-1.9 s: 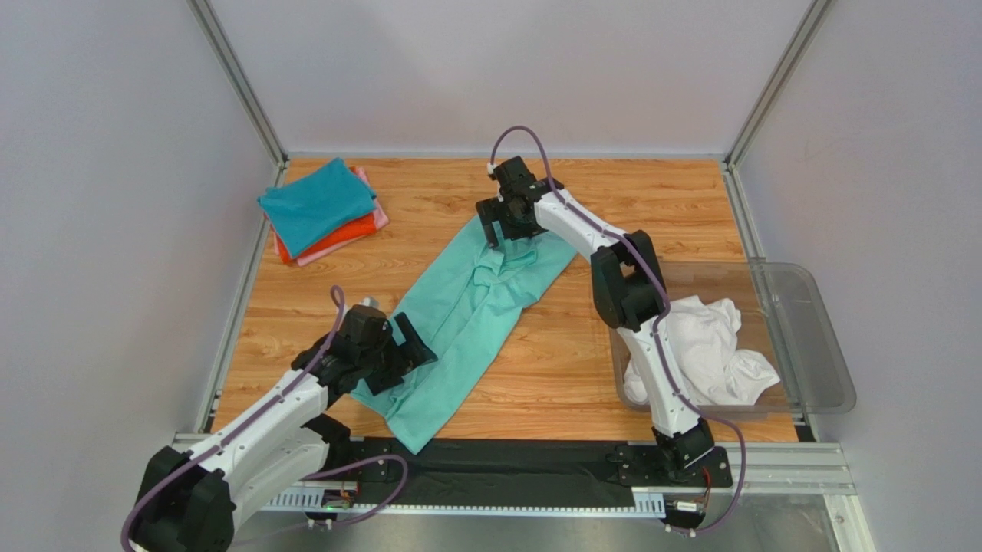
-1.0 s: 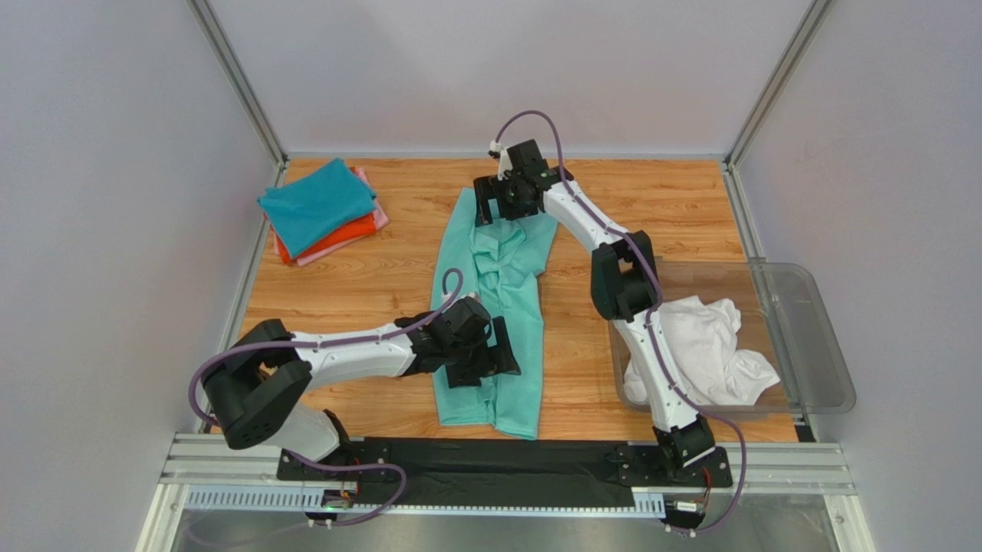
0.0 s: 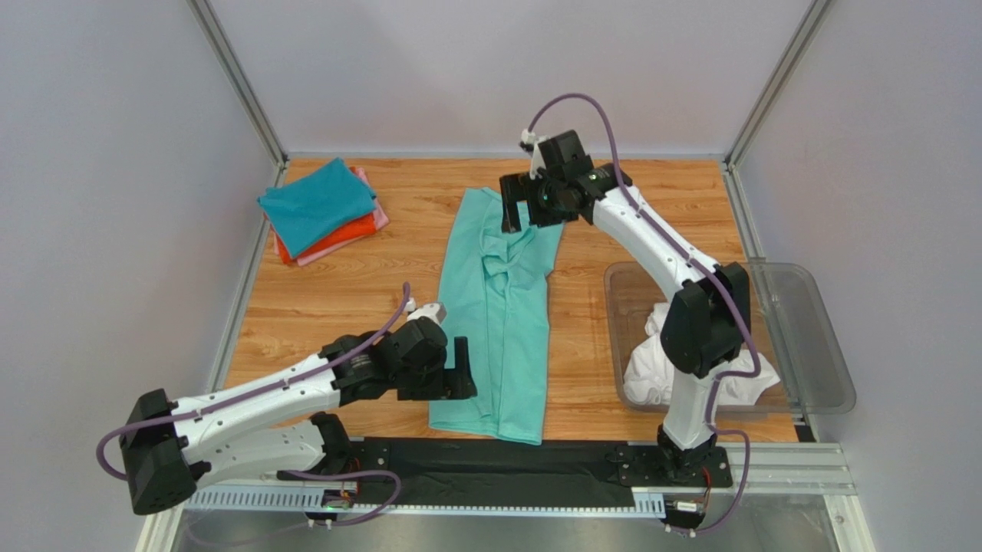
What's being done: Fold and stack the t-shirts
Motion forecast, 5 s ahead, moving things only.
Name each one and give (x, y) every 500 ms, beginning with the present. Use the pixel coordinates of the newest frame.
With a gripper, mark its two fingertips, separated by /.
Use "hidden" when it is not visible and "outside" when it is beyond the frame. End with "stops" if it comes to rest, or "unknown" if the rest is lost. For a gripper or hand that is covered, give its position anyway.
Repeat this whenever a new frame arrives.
mint green t-shirt: (496, 311) (496, 311) (496, 312) (495, 314) (491, 320) (490, 322) (491, 332) (494, 321) (499, 303) (499, 293) (496, 288)
robot's left gripper: (434, 393)/(475, 391) (411, 421)/(443, 420) (431, 423)/(436, 422) (430, 427)/(430, 427) (426, 431)/(426, 431) (425, 434)/(425, 434) (419, 440)/(419, 440) (432, 406)/(432, 406) (441, 345)/(441, 345) (444, 308)/(444, 308) (447, 290)/(447, 290)
robot's right gripper: (505, 228)/(544, 221) (516, 342)/(559, 334) (521, 381)/(564, 373) (513, 445)/(551, 426) (527, 457)/(545, 449) (531, 456)/(531, 456) (530, 471)/(530, 471) (525, 428)/(525, 428) (529, 371)/(529, 371) (545, 332)/(545, 332) (545, 306)/(545, 306)

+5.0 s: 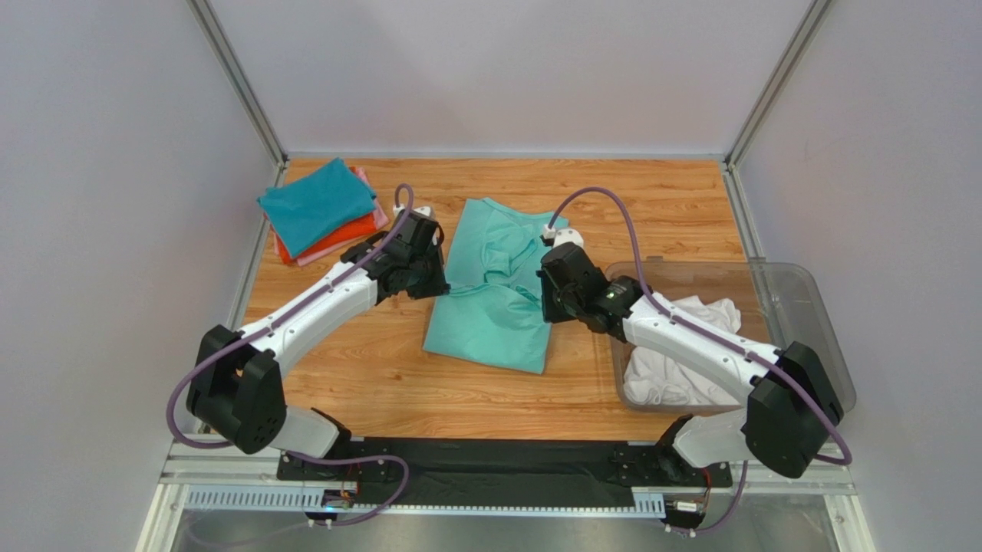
mint green t-shirt: (496, 288) (496, 285) (496, 284) (496, 284) (496, 284) (496, 284) (496, 284) (496, 284) (494, 285) (492, 287) (490, 312)
robot's left gripper: (447, 290)/(447, 290) (447, 289)/(447, 289) (443, 287)/(460, 282) (428, 287)/(465, 277) (403, 359)/(438, 347) (408, 361)/(434, 350) (426, 350)/(432, 347) (429, 349)/(429, 349) (426, 350)/(426, 350) (425, 350)/(425, 350) (409, 351)/(409, 351)
robot's right gripper: (545, 306)/(545, 306) (542, 298)/(542, 298) (539, 295)/(547, 294) (518, 295)/(558, 291) (523, 356)/(560, 357) (518, 358)/(554, 361) (518, 358)/(555, 361) (511, 368)/(549, 365) (529, 369)/(543, 366) (534, 365)/(534, 365) (510, 387)/(510, 387)

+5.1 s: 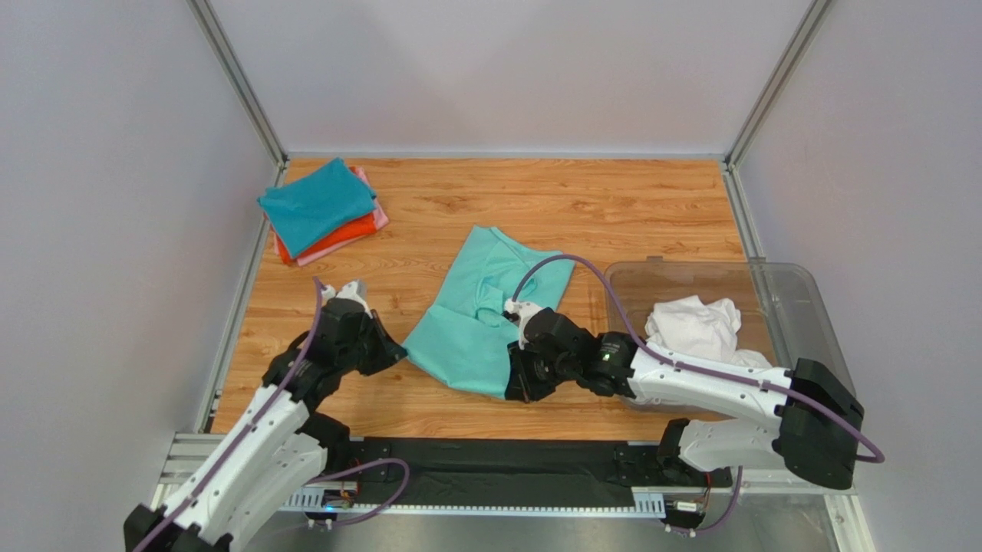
mint green t-shirt: (489, 317) (464, 355) (463, 365) (473, 360) (482, 349) (496, 338) (500, 329) (497, 340) (491, 346) (494, 328) (494, 328)
robot's left gripper: (405, 352)/(405, 352) (376, 345)/(376, 345) (391, 330)/(391, 330) (413, 309)/(413, 309) (434, 293)/(434, 293) (458, 284)/(458, 284) (466, 287)/(466, 287) (449, 318)/(449, 318) (433, 300)/(433, 300) (431, 290)/(466, 278) (434, 284)/(470, 273)
robot's right gripper: (506, 395)/(506, 395) (498, 418)/(498, 418) (506, 410)/(506, 410) (525, 376)/(525, 376) (544, 352)/(544, 352) (567, 339)/(567, 339) (569, 331)/(569, 331) (561, 345)/(561, 345) (561, 325)/(561, 325) (545, 305)/(581, 306) (513, 311)/(551, 307)

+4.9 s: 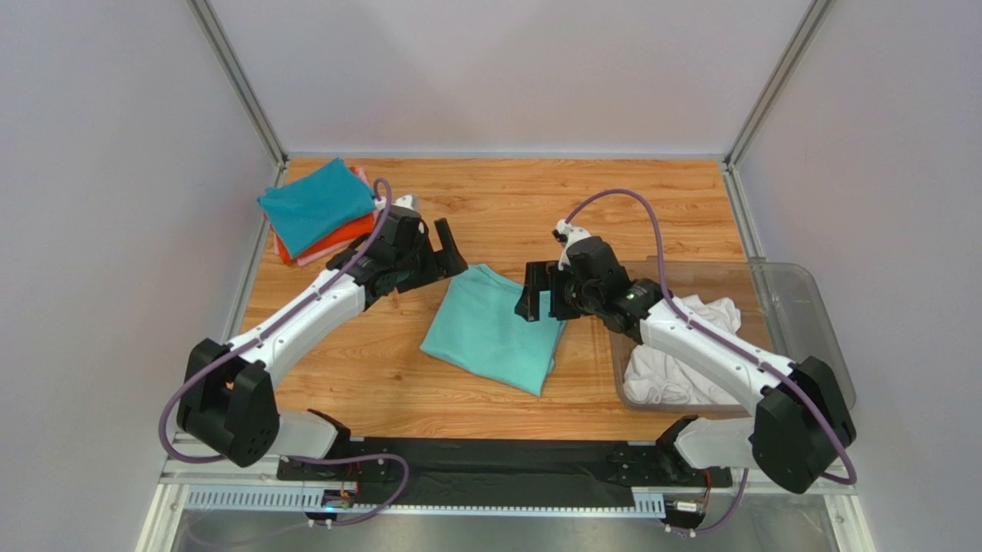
mint green t-shirt: (494, 328) (494, 328) (493, 333) (494, 334) (494, 334) (494, 334) (506, 334) (513, 328) (473, 302) (412, 234) (394, 192)
robot's left gripper: (430, 279)/(467, 266) (444, 329)/(479, 319) (443, 350)/(478, 342) (406, 339)/(444, 332) (403, 340)/(443, 334) (427, 335)/(462, 331) (454, 329)/(476, 327) (476, 321)/(476, 321) (434, 274)/(434, 274) (390, 208)/(390, 208) (378, 158)/(378, 158)
robot's right gripper: (517, 308)/(555, 304) (514, 332)/(552, 330) (515, 331)/(554, 324) (549, 333)/(587, 322) (583, 332)/(610, 328) (567, 339)/(599, 335) (577, 335)/(609, 333) (582, 331)/(616, 330) (586, 327)/(624, 328) (591, 330)/(631, 329) (596, 327)/(637, 327)

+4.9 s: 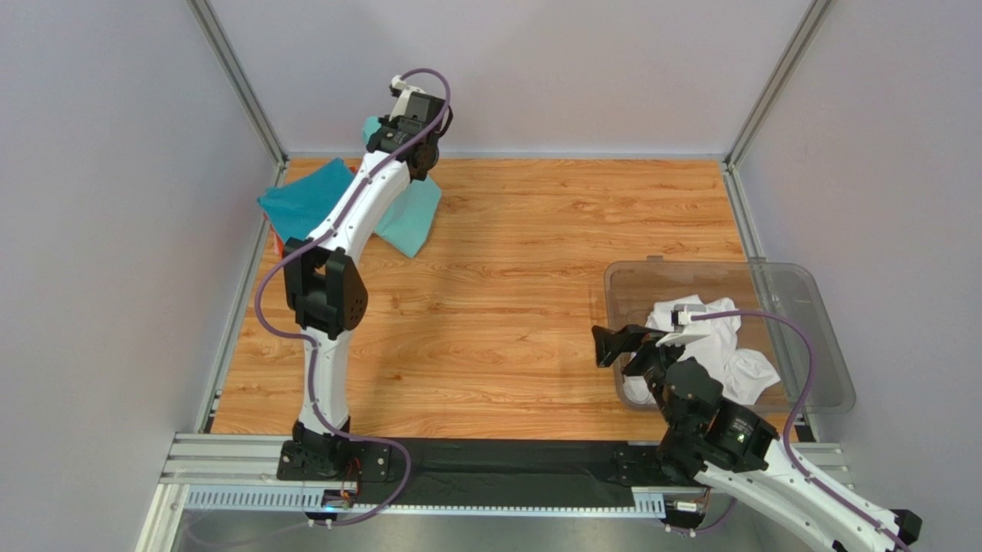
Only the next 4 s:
mint green t-shirt: (396, 196) (384, 161) (352, 162) (326, 185) (319, 202) stops
robot's left gripper: (379, 161)/(379, 161) (367, 125)/(367, 125) (327, 119)/(327, 119) (280, 164)/(280, 164) (256, 215)/(287, 195) (278, 213)/(310, 187) (346, 292)/(385, 271) (354, 345)/(389, 325) (358, 352)/(392, 331)
robot's right gripper: (596, 327)/(637, 327) (594, 328)/(637, 329) (592, 330)/(635, 330) (580, 331)/(624, 330) (575, 331)/(619, 329) (570, 329)/(614, 328) (573, 333)/(616, 338) (570, 341)/(609, 347) (568, 344)/(606, 350)

